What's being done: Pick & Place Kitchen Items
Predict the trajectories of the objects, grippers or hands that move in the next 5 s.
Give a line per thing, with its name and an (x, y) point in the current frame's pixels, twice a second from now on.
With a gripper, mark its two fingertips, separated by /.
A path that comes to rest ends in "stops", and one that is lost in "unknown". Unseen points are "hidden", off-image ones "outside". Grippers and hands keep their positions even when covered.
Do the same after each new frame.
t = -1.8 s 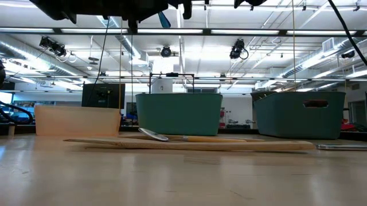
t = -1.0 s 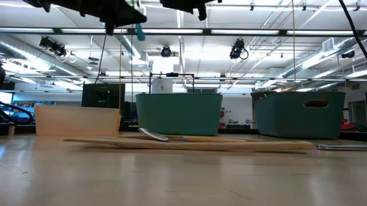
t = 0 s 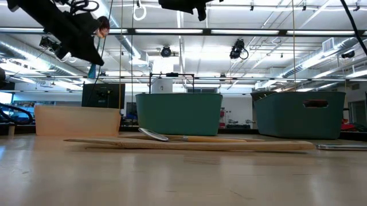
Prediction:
teal-handled metal scoop: (98, 47) (89, 59) (81, 75) (81, 92) (85, 106) (87, 110) hidden hidden hidden hidden hidden
robot's left gripper: (103, 65)/(103, 65) (90, 77)/(90, 77) (81, 91)/(81, 91) (82, 105)/(82, 105) (82, 120)/(82, 120) (82, 124)/(83, 124) (78, 125)/(80, 125) (80, 124)/(85, 123) (96, 118)/(101, 117) (108, 106)/(111, 104) (116, 88)/(118, 85)
robot's right gripper: (159, 2)/(162, 6) (160, 5)/(162, 8) (160, 6)/(162, 9) (160, 6)/(162, 9) (160, 6)/(162, 9) (160, 6)/(162, 10) (160, 6)/(162, 10) (161, 10)/(163, 14) (166, 25)/(168, 28) (178, 39)/(180, 43) (192, 65)/(194, 69)

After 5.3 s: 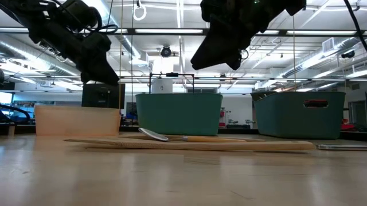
robot's left gripper: (117, 84)/(119, 81) (120, 80)/(121, 76) (124, 72)/(124, 67) stops
robot's right gripper: (192, 63)/(194, 68) (192, 65)/(193, 70) (185, 104)/(187, 108) (182, 119)/(184, 121) (177, 130)/(179, 131) (162, 136)/(164, 137) (175, 135)/(177, 135) (174, 134)/(176, 133) (179, 136)/(181, 135) (176, 135)/(178, 135) (178, 137)/(182, 137)

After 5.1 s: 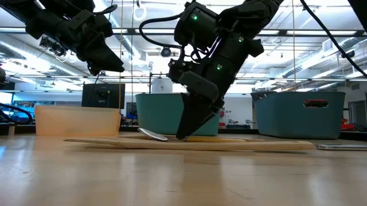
metal spoon with wooden handle: (190, 138) (190, 138) (191, 138) (191, 138) (190, 129) (187, 101) (175, 57) (161, 32) (155, 11) (154, 5) (155, 2)
robot's left gripper: (123, 71)/(123, 66) (123, 71)/(123, 66) (123, 71)/(123, 66) (123, 71)/(123, 66) (123, 71)/(123, 66) (123, 71)/(123, 66) (127, 65)/(126, 60) (136, 49)/(135, 44) (142, 25)/(141, 18) (142, 14)/(140, 7) (143, 14)/(140, 2)
robot's right gripper: (179, 137)/(182, 137) (179, 141)/(183, 140) (183, 147)/(186, 146) (185, 149)/(187, 148) (185, 138)/(186, 137) (177, 102)/(178, 102) (164, 53)/(166, 55) (150, 25)/(152, 27) (148, 2)/(149, 5) outside outside

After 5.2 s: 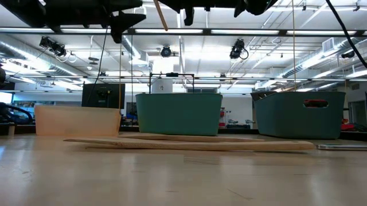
metal spoon with wooden handle: (155, 1) (156, 1) (156, 1) (156, 1) (155, 2) (155, 3) (149, 8) (134, 22) (111, 40) (92, 61) (83, 77)
robot's left gripper: (147, 17)/(144, 5) (158, 20)/(156, 8) (164, 21)/(162, 9) (172, 16)/(170, 4) (174, 13)/(174, 10) (174, 15)/(174, 11) (167, 24)/(167, 20) (145, 40)/(146, 37) (116, 59)/(117, 58) (94, 78)/(97, 77) (81, 92)/(84, 91)
robot's right gripper: outside outside outside outside outside outside outside/(152, 3) (151, 2)/(153, 7) (150, 2)/(153, 7) (150, 4)/(153, 9) (150, 5)/(153, 10)

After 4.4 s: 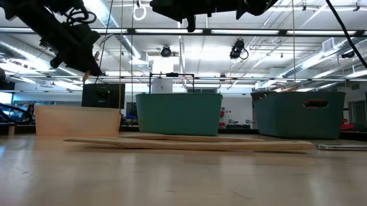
metal spoon with wooden handle: (95, 58) (84, 73) (81, 88) hidden hidden hidden hidden hidden hidden hidden hidden
robot's left gripper: (98, 75)/(101, 74) (82, 90)/(85, 89) (76, 104)/(79, 104) (70, 117)/(73, 117) (66, 125)/(70, 126) (73, 125)/(76, 125) (74, 124)/(77, 125) (72, 124)/(80, 125) (87, 117)/(94, 117) (98, 99)/(104, 97) (109, 85)/(112, 81)
robot's right gripper: (150, 4)/(153, 8) (150, 5)/(153, 10) (150, 7)/(152, 12) (150, 9)/(152, 13) (150, 9)/(152, 14) (150, 11)/(153, 15) (150, 11)/(153, 15) (150, 14)/(153, 19) (157, 44)/(159, 47) (170, 58)/(172, 62) (186, 73)/(187, 76)

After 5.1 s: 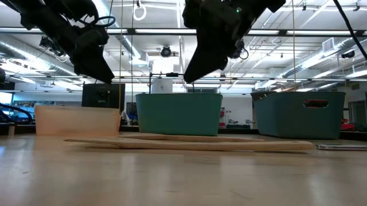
robot's left gripper: (111, 82)/(113, 79) (114, 75)/(115, 70) (116, 68)/(114, 62) stops
robot's right gripper: (186, 79)/(187, 81) (184, 108)/(186, 108) (183, 128)/(185, 127) (178, 128)/(180, 127) (176, 128)/(179, 127) (178, 133)/(181, 133) (177, 133)/(180, 132) (180, 134)/(183, 133) (176, 132)/(181, 131) (181, 135)/(186, 133) (185, 144)/(191, 143)

